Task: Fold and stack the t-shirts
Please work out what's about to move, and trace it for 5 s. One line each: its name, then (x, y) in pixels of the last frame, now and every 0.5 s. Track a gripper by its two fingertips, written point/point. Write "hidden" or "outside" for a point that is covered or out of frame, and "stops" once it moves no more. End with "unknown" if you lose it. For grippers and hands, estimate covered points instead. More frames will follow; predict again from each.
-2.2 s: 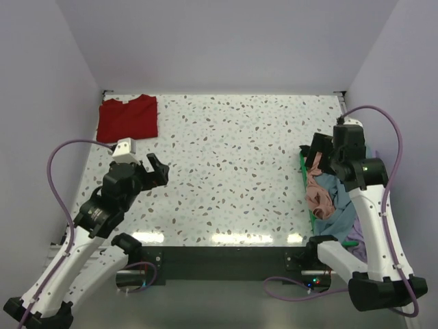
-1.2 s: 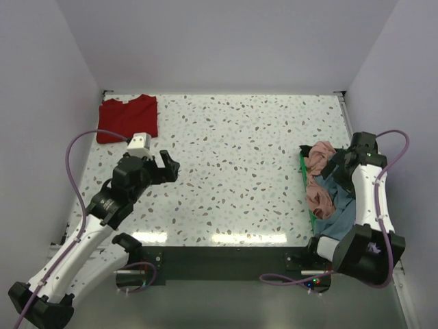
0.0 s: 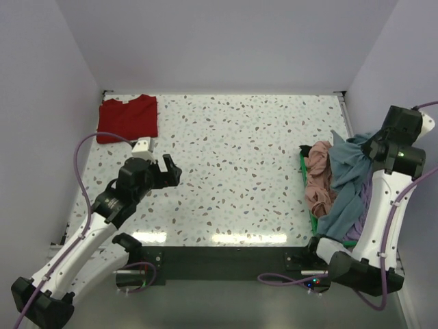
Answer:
blue-grey t-shirt: (347, 182) (351, 136) (334, 80) (276, 93) (220, 142) (216, 153) (216, 153) (216, 153) (217, 152) (218, 150) (218, 148)
robot's left gripper: (158, 171)/(181, 170) (157, 166)/(180, 166) (156, 166)/(179, 165) (157, 166)/(180, 164) (139, 174)/(163, 169) (150, 184)/(174, 178) (153, 187)/(174, 180) (151, 185)/(172, 177) (162, 195)/(180, 191) (164, 201)/(180, 197) (165, 205)/(178, 202)
robot's right gripper: (373, 150)/(373, 151) (387, 92)/(388, 93) (384, 1)/(384, 1) (288, 16)/(288, 16) (251, 134)/(271, 139) (257, 176)/(274, 179) (223, 182)/(240, 183) (220, 182)/(220, 182) (220, 166)/(220, 166) (220, 163)/(220, 163) (220, 158)/(220, 158)

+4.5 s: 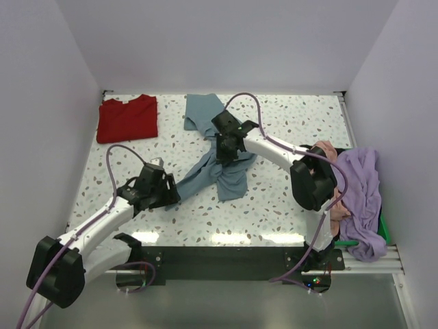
blue-grey t-shirt: (218, 150) (218, 148) (219, 148) (220, 147) (222, 143) (225, 137) (219, 142) (217, 141) (218, 143) (220, 150) (220, 158)
robot's left gripper: (164, 202)/(180, 198) (165, 206)/(177, 202) (167, 205)/(174, 203) (171, 202)/(172, 202) (183, 167)/(184, 167) (181, 143)/(182, 143) (173, 151)/(174, 151) (170, 153)/(171, 153) (137, 139)/(137, 139) (122, 144)/(122, 143) (124, 152)/(124, 152)
robot's right gripper: (220, 162)/(220, 162) (220, 158)/(220, 158) (221, 157)/(221, 157) (221, 157)/(221, 157) (231, 150)/(231, 150) (231, 97)/(248, 98) (239, 181)/(255, 182) (230, 182)/(242, 182) (256, 172)/(256, 172) (287, 149)/(297, 150) (279, 186)/(287, 187)

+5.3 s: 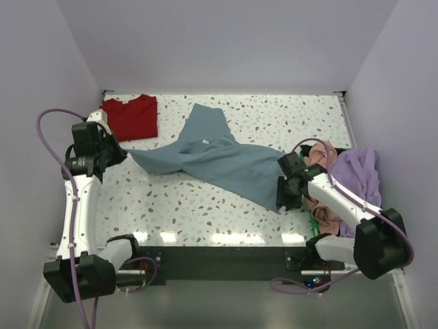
blue-grey t-shirt: (220, 158) (220, 158) (220, 157) (212, 144) (205, 109) (173, 122) (199, 169) (198, 95) (189, 109) (206, 160) (209, 168)
robot's left gripper: (124, 153)/(125, 153) (124, 155)/(125, 155) (125, 157)/(126, 157) (131, 111)/(131, 110) (67, 16)/(67, 16) outside (123, 58)/(123, 58) (103, 30)/(103, 30) outside (57, 1)/(58, 1) (147, 118)/(165, 110)
robot's right gripper: (277, 208)/(285, 209) (273, 209)/(280, 210) (274, 209)/(274, 209) (273, 133)/(273, 133) (300, 62)/(300, 62) (370, 44)/(370, 44) (283, 71)/(283, 71) (301, 59)/(301, 59) (415, 43)/(415, 43) (347, 46)/(347, 46) (274, 114)/(295, 117)

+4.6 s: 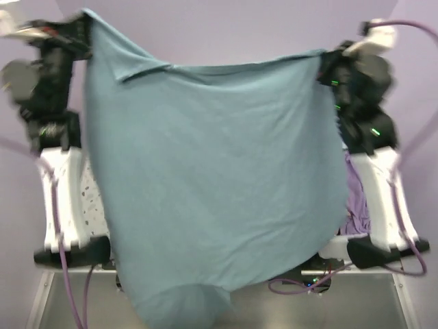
blue-grey t-shirt: (209, 168) (209, 168) (209, 169) (209, 169) (210, 169) (210, 167) (210, 159) (208, 152) stops
robot's left gripper: (90, 13)/(90, 13) (144, 114)/(163, 107) (142, 155)/(162, 148) (142, 182)/(163, 174) (149, 187)/(168, 178) (154, 180)/(172, 171) (147, 166)/(166, 157) (145, 151)/(163, 144) (143, 150)/(162, 143) (141, 154)/(163, 147) (149, 173)/(169, 166)
robot's right gripper: (325, 53)/(325, 53) (273, 112)/(295, 116) (248, 145)/(269, 146) (257, 175)/(278, 178) (255, 180)/(276, 183) (251, 182)/(271, 184) (246, 173)/(266, 176) (240, 163)/(260, 165) (240, 161)/(259, 163) (248, 159)/(269, 161) (254, 168)/(274, 171)

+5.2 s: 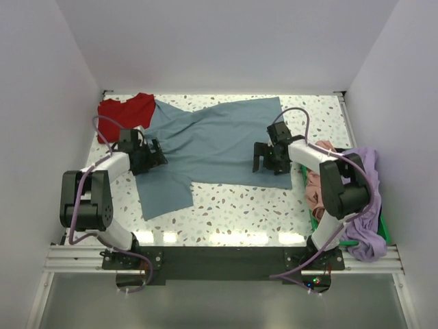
robot's left gripper: (147, 170)/(166, 162) (146, 157)/(165, 149) (133, 155)/(154, 146) (128, 194)/(147, 181) (132, 209)/(143, 198) (136, 205)/(141, 199) (141, 203)/(142, 202) (139, 196)/(139, 195) (137, 195)/(138, 195) (136, 194)/(136, 193) (132, 183)/(132, 182)
robot's right gripper: (254, 171)/(275, 173) (254, 159)/(273, 162) (252, 154)/(272, 156) (254, 151)/(274, 155) (256, 160)/(277, 163) (257, 162)/(277, 165) (261, 172)/(281, 175) (273, 183)/(289, 185) (279, 184)/(292, 187) (282, 186)/(288, 187) (285, 192)/(285, 192)

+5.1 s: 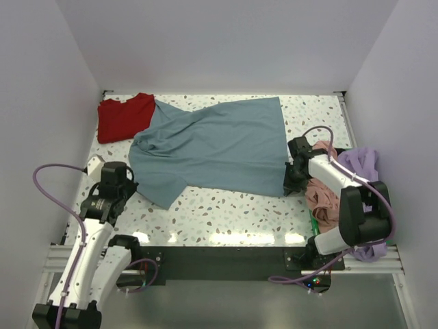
blue-grey t-shirt: (207, 149) (206, 157) (205, 166) (206, 170) (207, 169) (207, 162) (207, 156) stops
robot's left gripper: (130, 184)/(131, 183) (126, 193)/(126, 193) (117, 202)/(117, 201) (125, 198)/(125, 197) (137, 180)/(137, 179) (140, 160)/(140, 160) (134, 145)/(134, 145) (135, 144)/(136, 144) (137, 143)/(140, 141) (127, 151)/(147, 140) (123, 183)/(139, 173)
robot's right gripper: (285, 194)/(286, 194) (284, 205)/(285, 205) (290, 216)/(290, 216) (292, 227)/(293, 227) (288, 220)/(288, 220) (287, 198)/(288, 199) (288, 182)/(289, 183) (290, 180)/(291, 180) (290, 176)/(290, 176) (284, 160)/(298, 164) (286, 191)/(297, 194)

